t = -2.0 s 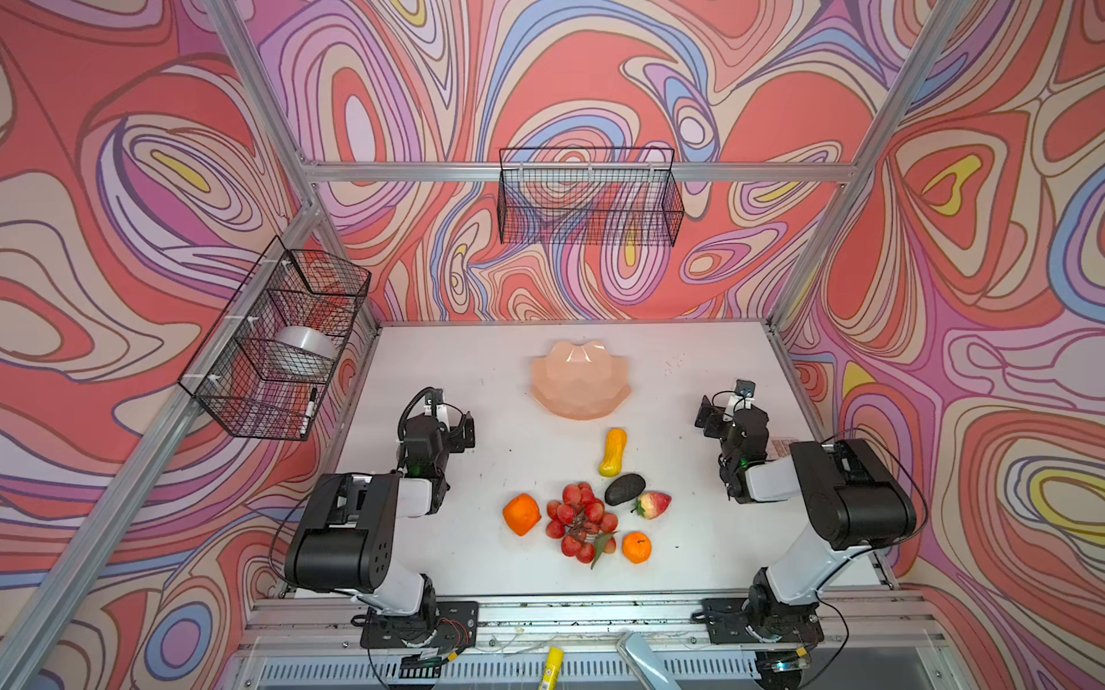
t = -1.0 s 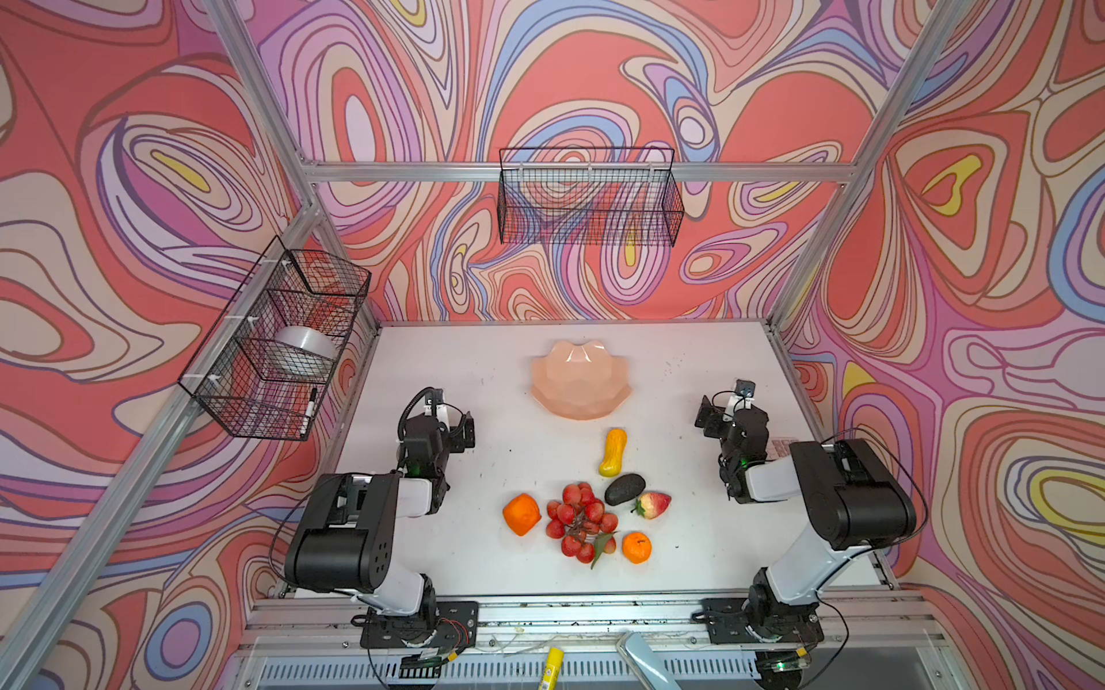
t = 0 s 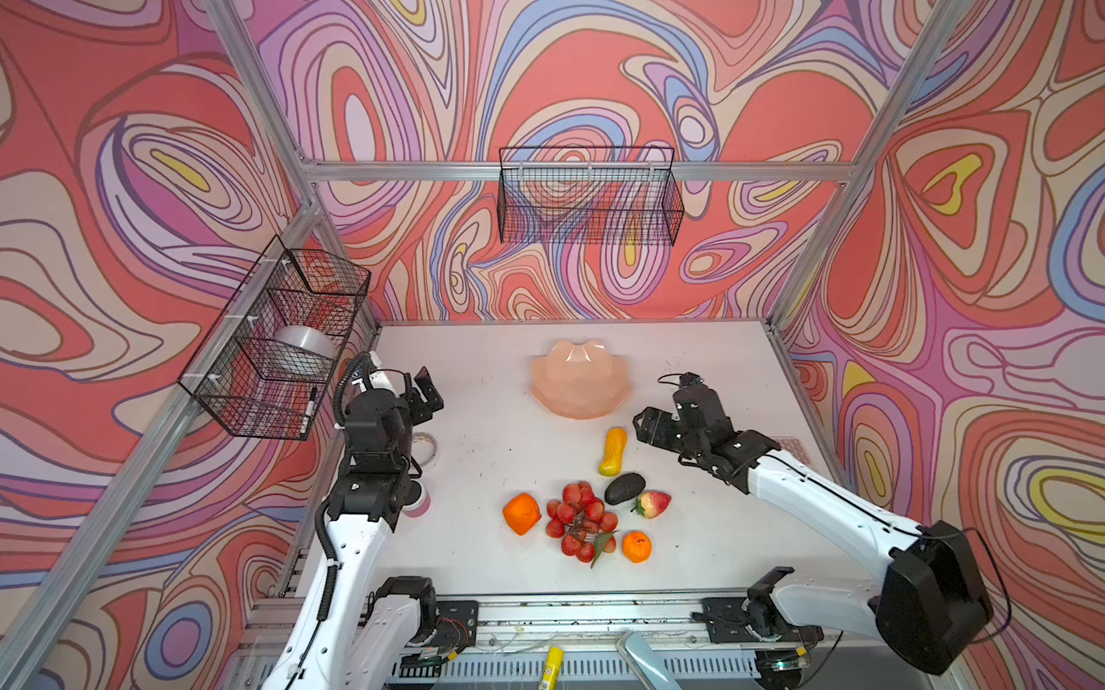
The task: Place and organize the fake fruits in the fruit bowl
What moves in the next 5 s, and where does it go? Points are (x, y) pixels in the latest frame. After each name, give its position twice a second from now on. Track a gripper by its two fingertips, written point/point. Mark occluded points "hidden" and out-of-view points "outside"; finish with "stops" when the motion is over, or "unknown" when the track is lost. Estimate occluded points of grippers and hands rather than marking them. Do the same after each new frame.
yellow squash: (613, 452) (613, 452) (617, 455) (622, 420) (591, 376) (589, 376) stops
red-yellow strawberry: (651, 504) (651, 504) (652, 505) (679, 518) stops
robot's left gripper: (376, 389)/(425, 371) (377, 391)/(426, 372) (378, 393)/(426, 373) (376, 395)/(424, 374) (397, 415)/(444, 397) (454, 473)/(491, 458) (487, 503)/(526, 493) (498, 511)/(535, 504) (500, 498)/(524, 496) (534, 373)/(559, 376) (550, 360)/(572, 364)
robot's right gripper: (635, 420)/(666, 429) (599, 441)/(630, 449) (607, 442)/(627, 447) (629, 417)/(644, 422) (580, 362)/(593, 363) (580, 367)/(594, 366) (585, 364)/(610, 365) (627, 318)/(660, 323) (639, 339)/(673, 347) (662, 377)/(698, 386) (682, 408)/(719, 420)

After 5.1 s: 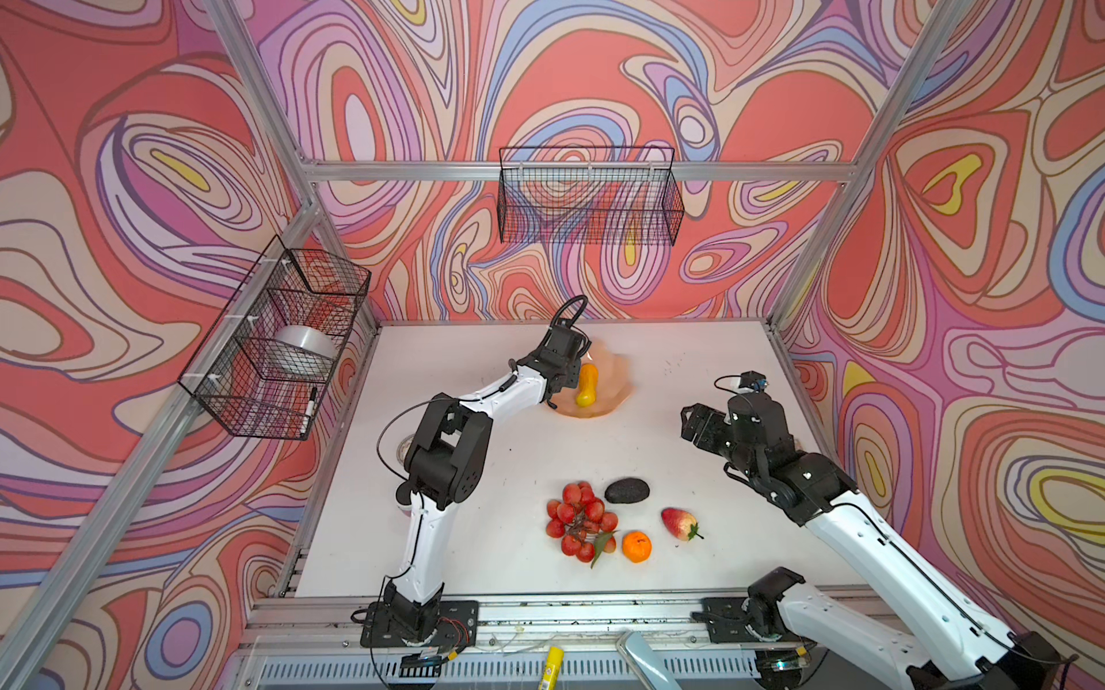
red-yellow strawberry: (682, 524) (682, 524) (682, 524) (682, 524) (680, 515) (680, 496) hidden hidden hidden (603, 390) (603, 390)
robot's left gripper: (550, 363)/(572, 367) (550, 363)/(575, 366) (551, 362)/(584, 365) (519, 316)/(565, 317) (483, 368)/(530, 366) (471, 381)/(518, 377) (462, 403)/(510, 400) (463, 428)/(509, 424) (464, 429)/(509, 426) (498, 420)/(539, 425) (595, 450)/(624, 481)
robot's right gripper: (683, 411)/(720, 424) (683, 416)/(719, 429) (682, 430)/(720, 445) (679, 501)/(716, 523) (667, 512)/(700, 537) (673, 508)/(691, 522) (626, 391)/(646, 397) (602, 377)/(619, 379) (595, 379)/(617, 380) (614, 351)/(646, 357) (673, 385)/(707, 400)

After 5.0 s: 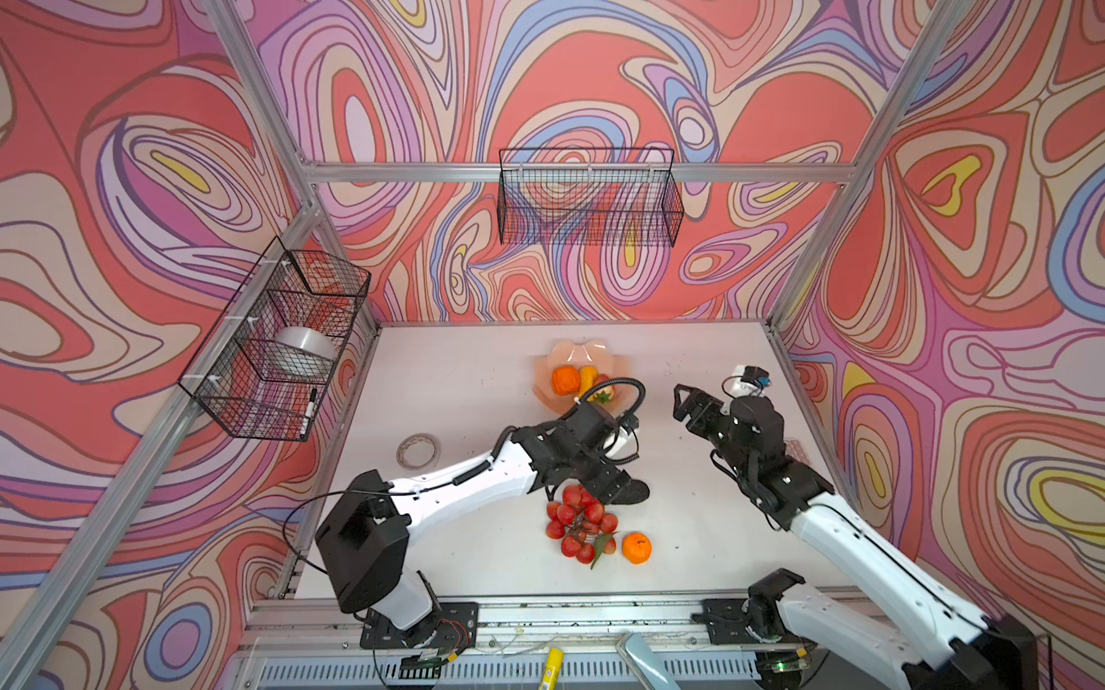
dark avocado: (627, 492) (627, 492) (628, 490) (625, 471) hidden hidden hidden (563, 392) stops
robot's left gripper: (599, 454)/(626, 485) (614, 475)/(636, 509) (622, 484)/(633, 499) (602, 413)/(617, 424) (547, 362)/(563, 363) (541, 380)/(557, 378) (541, 386)/(562, 383) (532, 383)/(563, 377) (489, 371)/(533, 367) (475, 377)/(521, 374) (470, 385)/(517, 382)
robot's right gripper: (677, 386)/(711, 403) (708, 395)/(742, 416) (712, 396)/(746, 418) (703, 395)/(738, 415) (697, 390)/(734, 409) (700, 391)/(738, 410) (700, 392)/(738, 410) (679, 405)/(715, 417) (634, 515)/(669, 516) (619, 543)/(655, 542) (631, 543)/(653, 544)

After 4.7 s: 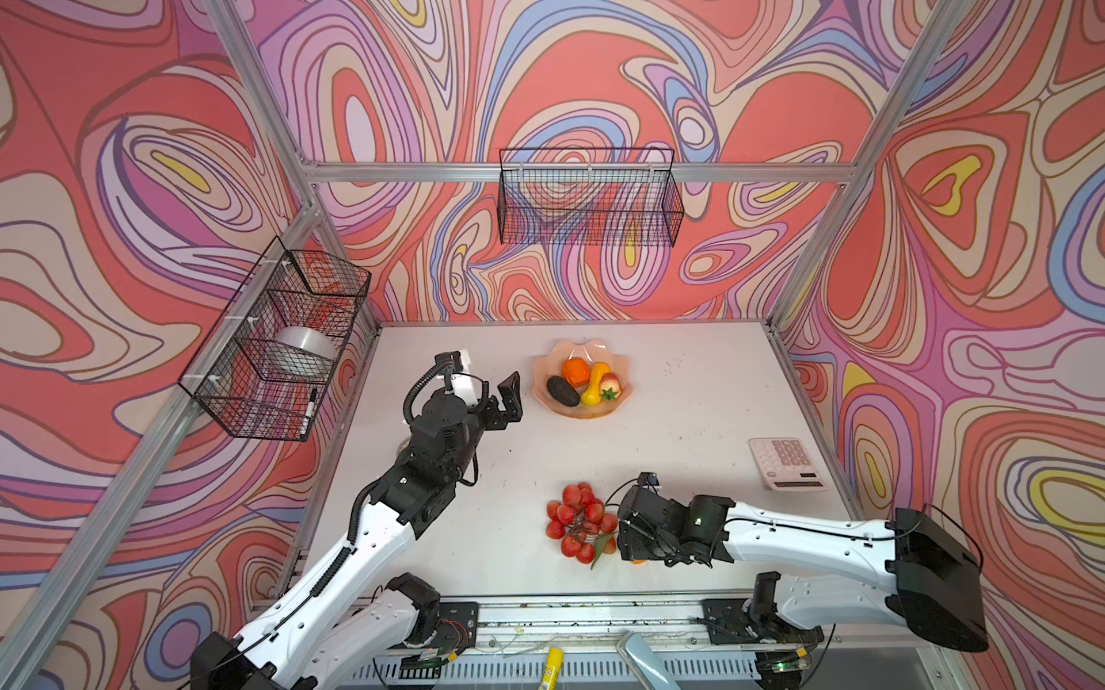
small orange tangerine: (635, 547) hidden hidden hidden (580, 402) stops
bunch of red berries: (582, 523) (582, 523) (582, 523) (582, 523) (582, 523) (582, 523) (582, 523) (582, 523) (581, 533) (580, 497) (593, 422)
robot's left gripper: (469, 378)/(517, 374) (472, 387)/(519, 384) (485, 396)/(528, 397) (487, 411)/(528, 416) (483, 418)/(525, 423) (484, 423)/(525, 427) (481, 425)/(522, 429) (477, 429)/(519, 432) (474, 431)/(517, 434) (476, 425)/(519, 430) (495, 424)/(534, 439)
robot's right gripper: (619, 543)/(652, 542) (642, 527)/(664, 528) (599, 404)/(619, 404) (572, 398)/(589, 395) (570, 402)/(594, 398) (590, 453)/(611, 444) (567, 532)/(582, 508) (560, 546)/(571, 522) (560, 527)/(564, 520) (563, 485)/(563, 484) (595, 367)/(595, 367)

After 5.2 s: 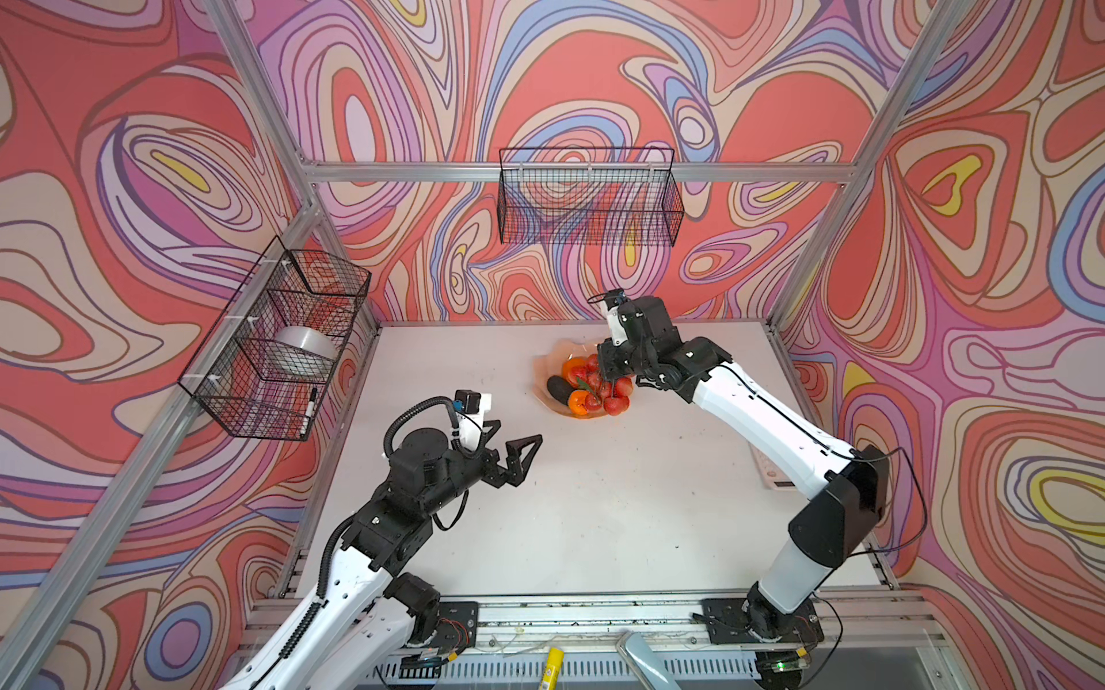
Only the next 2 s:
robot's left gripper: (501, 423)/(540, 438) (507, 424)/(545, 440) (507, 423)/(545, 440) (500, 415)/(540, 430) (446, 422)/(494, 419)
robot's right gripper: (601, 350)/(602, 350) (589, 351)/(589, 351) (580, 350)/(599, 347) (608, 322)/(646, 318) (694, 408)/(737, 412)

